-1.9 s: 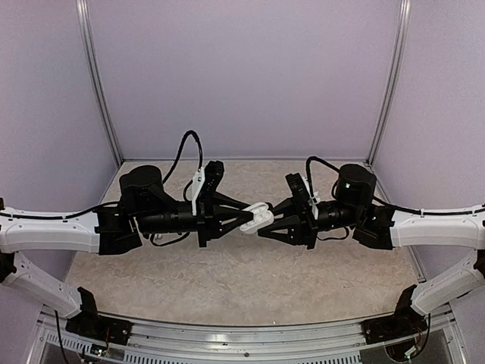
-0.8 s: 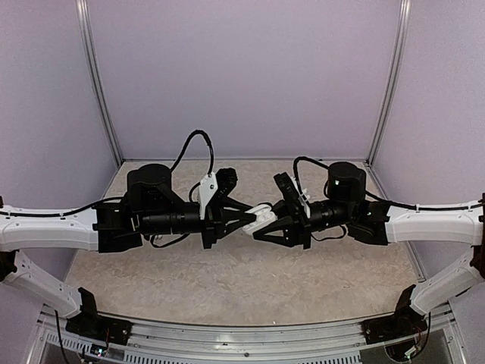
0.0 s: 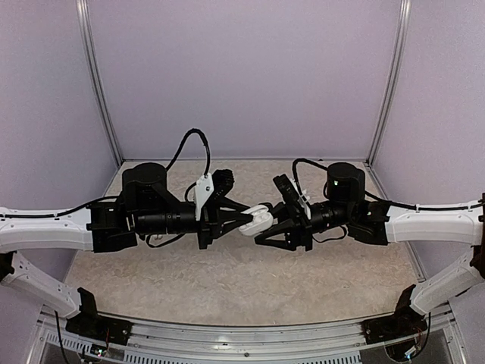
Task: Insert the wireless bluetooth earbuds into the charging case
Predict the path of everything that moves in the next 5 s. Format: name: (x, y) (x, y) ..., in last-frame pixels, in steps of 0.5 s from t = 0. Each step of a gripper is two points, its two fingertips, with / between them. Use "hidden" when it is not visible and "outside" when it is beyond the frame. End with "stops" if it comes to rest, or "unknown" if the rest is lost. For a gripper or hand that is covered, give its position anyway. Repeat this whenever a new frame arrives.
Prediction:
robot's left gripper: (249, 212)/(251, 217) (249, 213)/(251, 219) (244, 202)/(249, 216) (203, 179)/(219, 194) (137, 213)/(152, 206) (141, 232)/(151, 228) (132, 225)/(143, 221) (120, 230)/(132, 224) (125, 234)/(134, 231) (131, 233)/(134, 231) (172, 215)/(176, 215)

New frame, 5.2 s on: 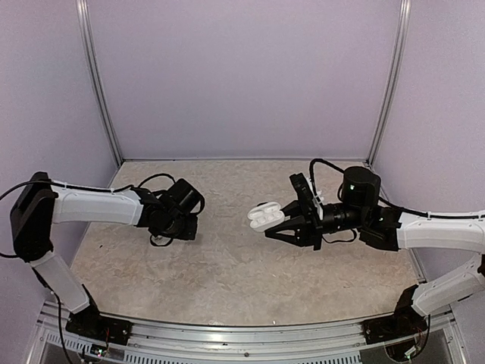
white charging case: (266, 217) (272, 217) (274, 218) (275, 220) stops
white earbud: hidden hidden (224, 249) hidden (224, 251) hidden hidden hidden hidden hidden (239, 215)
robot's left gripper: (184, 230)/(188, 231) (205, 246)/(216, 249) (206, 226)/(226, 230) (213, 241)/(224, 249) (220, 239)/(226, 250) (231, 246)/(234, 253) (228, 249)/(230, 255) (226, 247)/(228, 253) (223, 244)/(225, 250) (224, 240)/(225, 243) (234, 205)/(235, 210)
robot's right gripper: (267, 232)/(265, 223) (272, 232)/(271, 224) (274, 233)/(273, 225) (275, 234)/(274, 226) stops

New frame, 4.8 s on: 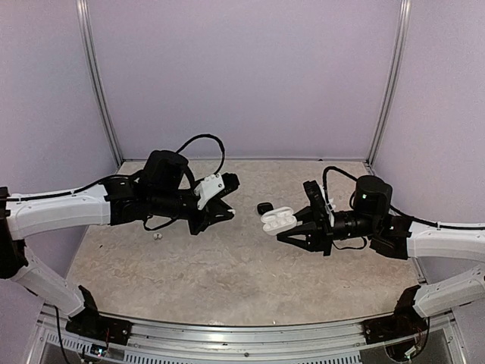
white charging case: (279, 221) (271, 227) (265, 230) (261, 231) stops
white earbud: (231, 212) (254, 222) (266, 229) (270, 231) (267, 228) (267, 228) (269, 230) stops
robot's left gripper: (230, 211)/(231, 215) (253, 211)/(253, 217) (266, 234)/(267, 239) (269, 231)/(270, 236) (265, 227)/(267, 233) (264, 227)/(266, 234) (268, 229)/(269, 236) (266, 229)/(268, 237) (264, 230)/(267, 242) (257, 215)/(261, 230) (261, 222)/(263, 229)
robot's right gripper: (279, 235)/(278, 227) (269, 243)/(268, 234) (262, 246)/(261, 237) (259, 247)/(258, 238) stops

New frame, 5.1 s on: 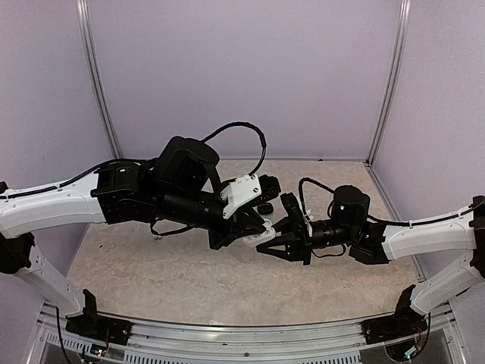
robot's left gripper: (262, 224)/(264, 231) (265, 232)/(265, 232) (268, 227)/(269, 232) (217, 166)/(243, 199) (163, 190)/(188, 193) (234, 209)/(251, 235) (247, 217)/(262, 243) (235, 194)/(252, 215) (154, 195)/(175, 189) (136, 221)/(149, 216) (149, 236)/(160, 232)
robot's right gripper: (257, 248)/(256, 240) (258, 250)/(257, 242) (261, 248)/(260, 240) (260, 245)/(260, 236) (266, 237)/(266, 228) (263, 246)/(262, 238) stops

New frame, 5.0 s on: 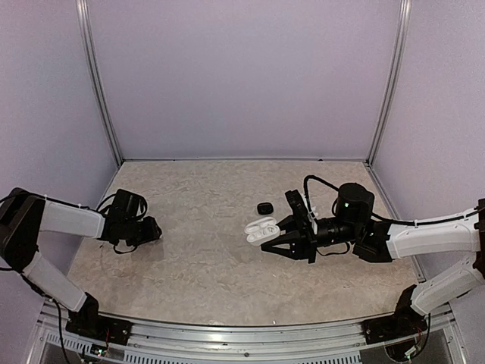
white earbud: (159, 237) hidden hidden (177, 228) stops
robot's left gripper: (149, 236)/(160, 232) (161, 233)/(166, 232) (220, 238)/(224, 240) (167, 212)/(175, 212) (162, 222)/(169, 221) (169, 224)/(176, 224) (174, 225)/(181, 225) (174, 228)/(177, 228) (172, 221)/(175, 221) (170, 227)/(173, 227) (175, 226)/(179, 225)

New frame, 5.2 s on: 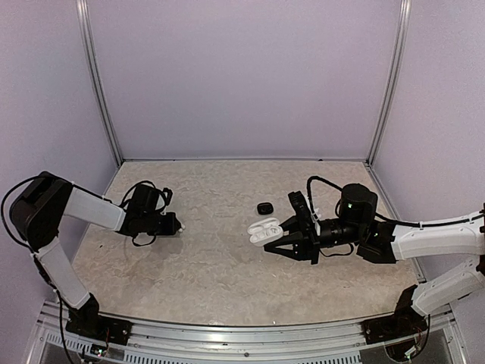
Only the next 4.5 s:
white earbud: (181, 228) (184, 228) (189, 226) (212, 209) (248, 231) (258, 239) stops
robot's left gripper: (177, 226)/(180, 226) (184, 228)/(186, 228) (188, 221)/(190, 221) (208, 205)/(209, 206) (246, 232)/(246, 234) (255, 239)/(255, 240) (253, 238)/(254, 240) (255, 242)/(256, 243) (252, 238)/(254, 244) (247, 229)/(249, 239)

